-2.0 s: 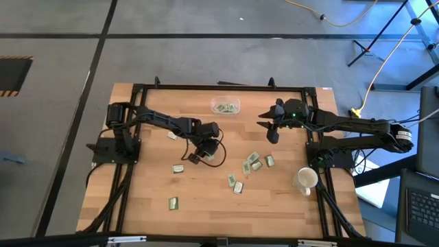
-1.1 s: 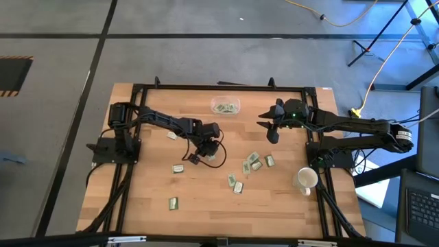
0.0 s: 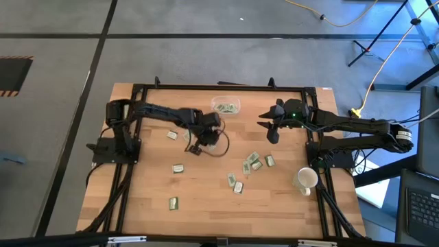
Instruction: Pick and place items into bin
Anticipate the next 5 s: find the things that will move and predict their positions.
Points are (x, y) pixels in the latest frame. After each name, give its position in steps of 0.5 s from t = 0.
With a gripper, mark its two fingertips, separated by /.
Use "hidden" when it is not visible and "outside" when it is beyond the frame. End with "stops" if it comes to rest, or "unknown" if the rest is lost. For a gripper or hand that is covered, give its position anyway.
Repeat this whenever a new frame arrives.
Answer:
green and white packet: (211, 144) (219, 108) stops
green and white packet: (172, 134) (172, 134) (172, 134) (172, 134) (172, 134) (172, 134) hidden hidden hidden hidden (220, 103)
robot's left gripper: (211, 144)/(211, 144) (223, 103)/(223, 103) (223, 103)/(223, 103) (222, 103)/(222, 105) (210, 107)/(209, 111) (186, 122)/(186, 125) (171, 130)/(172, 133) (170, 132)/(171, 136) (171, 132)/(171, 133) (195, 114)/(195, 114) (222, 99)/(222, 99)

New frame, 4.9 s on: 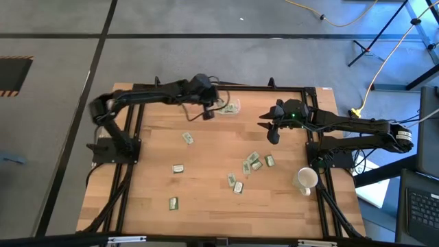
green and white packet: (187, 138) (187, 138) (187, 138) (187, 138) hidden hidden hidden hidden hidden hidden (221, 108)
robot's left gripper: (217, 99)/(217, 100) (224, 103)/(224, 104) (220, 99)/(221, 102) (198, 117)/(198, 121) (190, 133)/(189, 138) (193, 137)/(192, 140) (193, 138)/(192, 141) (192, 140)/(191, 142) (192, 140)/(192, 141) (210, 128)/(210, 128) (227, 106)/(227, 106)

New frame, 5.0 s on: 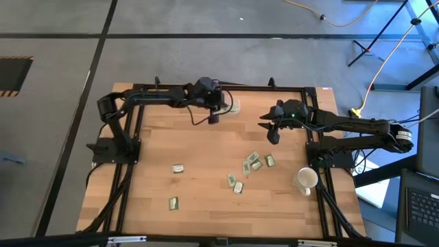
green and white packet: (178, 169) (178, 169) (178, 169) (178, 169) hidden hidden hidden hidden hidden (216, 107) (218, 103)
robot's left gripper: (227, 106)/(227, 106) (224, 104)/(224, 104) (223, 102)/(223, 105) (208, 129)/(207, 132) (185, 157)/(185, 160) (176, 166)/(176, 169) (174, 165)/(174, 168) (175, 167)/(175, 167) (185, 165)/(185, 165) (213, 116)/(213, 116) (214, 105)/(214, 105)

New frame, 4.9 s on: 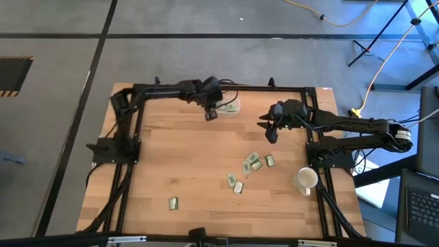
robot's left gripper: (215, 105)/(215, 105) (216, 104)/(216, 104) (216, 104)/(216, 104) (215, 103)/(215, 104) (216, 100)/(216, 103) (202, 130)/(201, 133) (190, 186)/(189, 189) (178, 196)/(177, 199) (176, 197)/(174, 202) (175, 200)/(174, 201) (187, 189)/(187, 189)

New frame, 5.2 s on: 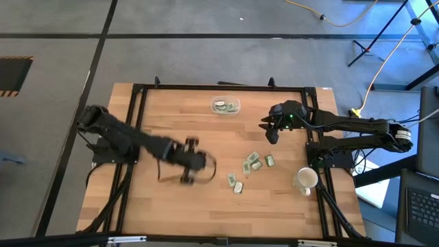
green and white packet: (270, 161) (270, 161) (270, 161) (270, 161) (270, 161) hidden hidden hidden hidden hidden (236, 100)
robot's left gripper: (200, 163)/(200, 164) (219, 107)/(219, 107) (222, 100)/(222, 100) (221, 98)/(221, 101) (212, 98)/(212, 100) (203, 115)/(203, 119) (203, 119)/(203, 123) stops
robot's right gripper: (259, 126)/(261, 121) (258, 125)/(261, 120) (259, 126)/(261, 121) (259, 127)/(260, 121) (267, 142)/(268, 137) (270, 160)/(272, 156) (269, 162)/(272, 159) (270, 162)/(273, 159) (270, 162)/(272, 160) (270, 159)/(270, 159) (242, 122)/(242, 121)

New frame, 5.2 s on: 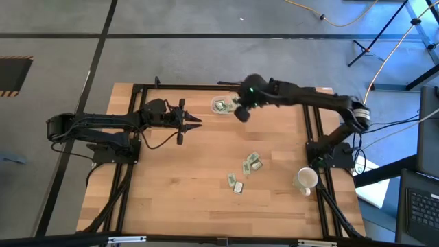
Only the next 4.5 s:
green and white packet: (236, 100) (227, 102) (228, 104) (228, 106) (228, 106) (228, 106) (228, 106) (228, 106) hidden hidden
green and white packet: (252, 158) (252, 158) (252, 158) (252, 158) hidden hidden hidden (246, 147) (231, 112) (227, 102)
robot's right gripper: (237, 103)/(237, 103) (231, 105)/(231, 104) (231, 105)/(232, 103) (247, 123)/(249, 118) (252, 150)/(255, 146) (254, 159)/(256, 154) (255, 158)/(256, 156) (247, 146)/(247, 145) (227, 99)/(227, 99) (230, 104)/(230, 104)

